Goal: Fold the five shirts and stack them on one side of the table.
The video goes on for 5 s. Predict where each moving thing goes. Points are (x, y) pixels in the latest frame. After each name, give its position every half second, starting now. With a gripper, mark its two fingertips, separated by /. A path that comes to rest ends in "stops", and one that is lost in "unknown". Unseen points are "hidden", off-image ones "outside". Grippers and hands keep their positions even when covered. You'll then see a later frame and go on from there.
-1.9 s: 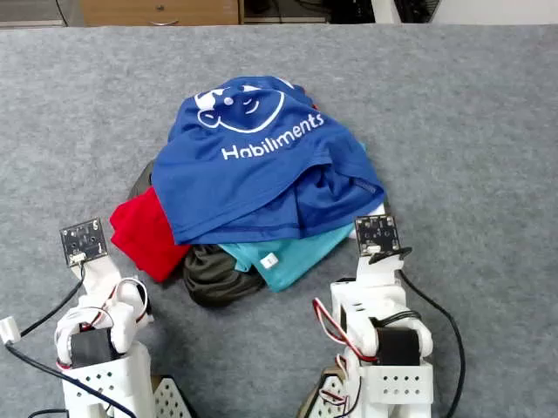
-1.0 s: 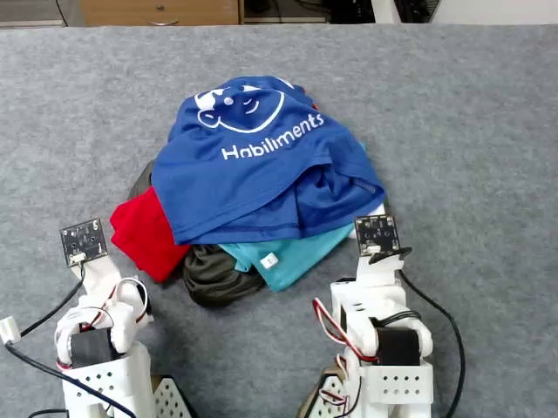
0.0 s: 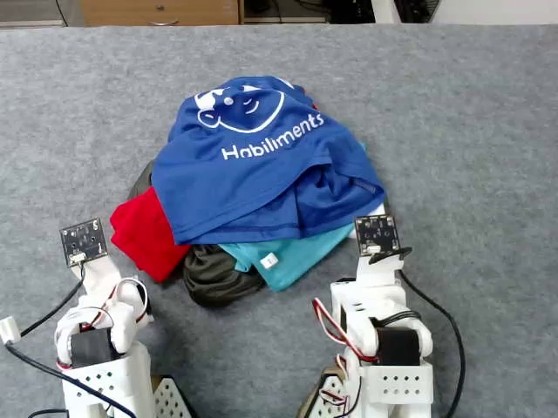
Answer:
blue shirt with white logo: (264, 165) (264, 165) (264, 165) (264, 165) (264, 165) (264, 165) (264, 165) (254, 156) (244, 147) (193, 143) (83, 170)
teal shirt: (282, 214) (282, 214) (282, 214) (282, 214) (282, 214) (282, 214) (282, 214) (264, 201) (246, 187) (189, 180) (76, 209)
white shirt: (318, 202) (318, 202) (318, 202) (318, 202) (318, 202) (318, 202) (318, 202) (296, 210) (273, 218) (203, 231) (83, 273)
left gripper: (133, 305)/(143, 303) (133, 305)/(143, 303) (132, 290)/(145, 289) (131, 275)/(148, 275) (131, 259)/(150, 261) (181, 221)/(209, 232) (196, 219)/(244, 238) (184, 195)/(217, 208) (173, 171)/(190, 177) (138, 142)/(147, 144) outside

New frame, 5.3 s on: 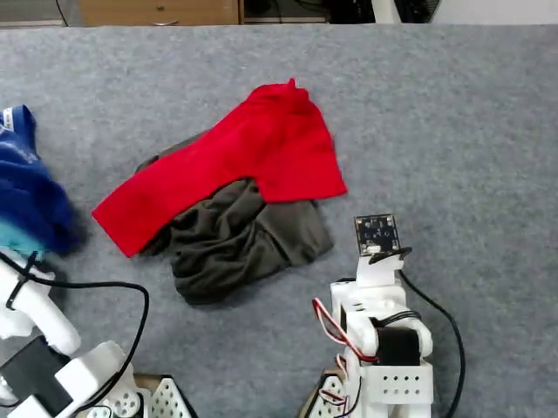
teal shirt: (9, 226) (18, 228) (27, 229) (37, 231) (37, 231) (37, 231) hidden (37, 231) stops
dark olive shirt: (234, 225) (234, 225) (234, 225) (234, 225) (234, 225) (235, 213) (209, 167) (98, 124) (19, 190) stops
left gripper: outside outside outside (173, 247)/(206, 262) (194, 265)/(226, 284) (201, 228)/(209, 232) (153, 94)/(173, 98) (0, 17)/(16, 14) outside outside outside

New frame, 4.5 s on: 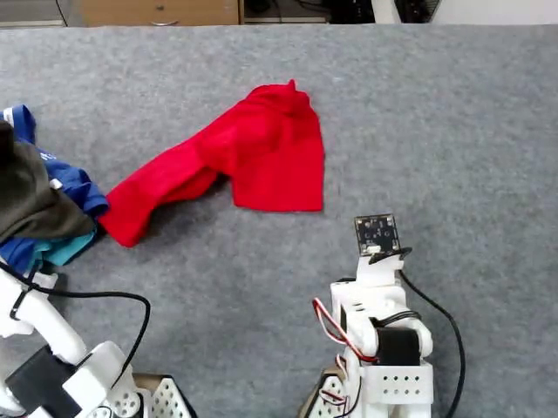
left gripper: outside outside outside (35, 155)/(58, 148) (45, 182)/(67, 175) (55, 209)/(77, 202) (52, 235)/(71, 228) (52, 251)/(69, 245) stops
right gripper: (347, 284)/(357, 283) (345, 284)/(356, 283) (344, 285)/(354, 284) (342, 286)/(352, 284) (352, 250)/(363, 247) (362, 214)/(373, 211) (331, 212)/(344, 206) (303, 204)/(324, 193) (301, 207)/(319, 195) (305, 212)/(317, 202) (312, 206)/(320, 200)

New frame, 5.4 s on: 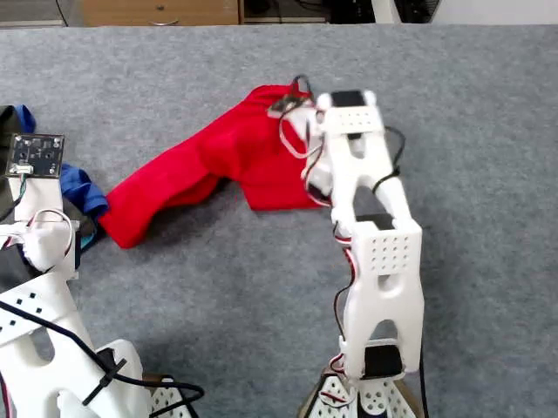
red shirt: (239, 161) (234, 159) (252, 169) (253, 169) (254, 167) (253, 167) (254, 166) (258, 160) (260, 159) (262, 159) (256, 156)
left gripper: (54, 253)/(71, 246) (54, 249)/(71, 242) (124, 247)/(150, 251) (154, 245)/(182, 251) (155, 207)/(174, 210) (143, 194)/(162, 197) (148, 222)/(172, 229) (139, 208)/(153, 212) (133, 196)/(149, 200) (150, 215)/(173, 223) (143, 190)/(161, 195)
right gripper: (322, 193)/(330, 188) (350, 127)/(357, 122) (378, 159)/(385, 153) (378, 162)/(385, 157) (378, 162)/(385, 157) (378, 162)/(385, 157) (378, 162)/(385, 157) (378, 162)/(385, 157) (377, 164)/(383, 159) (371, 167)/(378, 162) (378, 152)/(385, 147)

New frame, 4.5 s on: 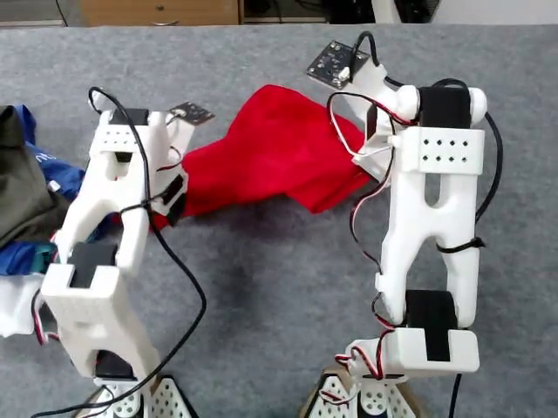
red shirt: (262, 159) (256, 156) (250, 153) (246, 144) (260, 131) (284, 144) (285, 169) (287, 194) (287, 202) (283, 159) (283, 179)
left gripper: (150, 215)/(173, 223) (143, 190)/(161, 195) (137, 165)/(148, 168) (120, 124)/(129, 126) (83, 78)/(94, 80) (52, 63)/(65, 63) (83, 90)/(95, 90) (114, 116)/(124, 117) (139, 124)/(148, 125) (140, 75)/(149, 77) (144, 109)/(153, 111)
right gripper: (371, 167)/(378, 162) (378, 152)/(385, 147) (385, 138)/(392, 132) (410, 91)/(420, 85) (481, 21)/(499, 15) (507, 21)/(529, 16) (470, 33)/(488, 28) (434, 45)/(446, 39) (404, 46)/(413, 41) (399, 24)/(408, 19) (389, 64)/(397, 59)

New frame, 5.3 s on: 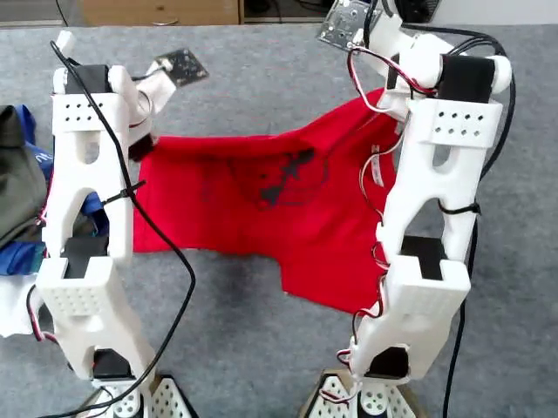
red shirt: (286, 200) (281, 209) (279, 215) (278, 217) (276, 218) (276, 219) (276, 219) (276, 219) (276, 218) stops
left gripper: (139, 148)/(147, 151) (139, 174)/(147, 177) (139, 212)/(146, 214) (136, 225)/(145, 226) (134, 237)/(143, 238) (131, 232)/(141, 235) (126, 203)/(139, 207) (122, 174)/(137, 180) (126, 163)/(142, 168) (136, 164)/(152, 166) (132, 148)/(149, 150)
right gripper: (389, 99)/(397, 94) (382, 165)/(390, 160) (373, 228)/(381, 223) (370, 252)/(379, 246) (366, 276)/(378, 270) (363, 280)/(376, 272) (361, 253)/(376, 244) (358, 225)/(375, 215) (354, 203)/(373, 193) (348, 185)/(369, 176) (354, 171)/(375, 164)

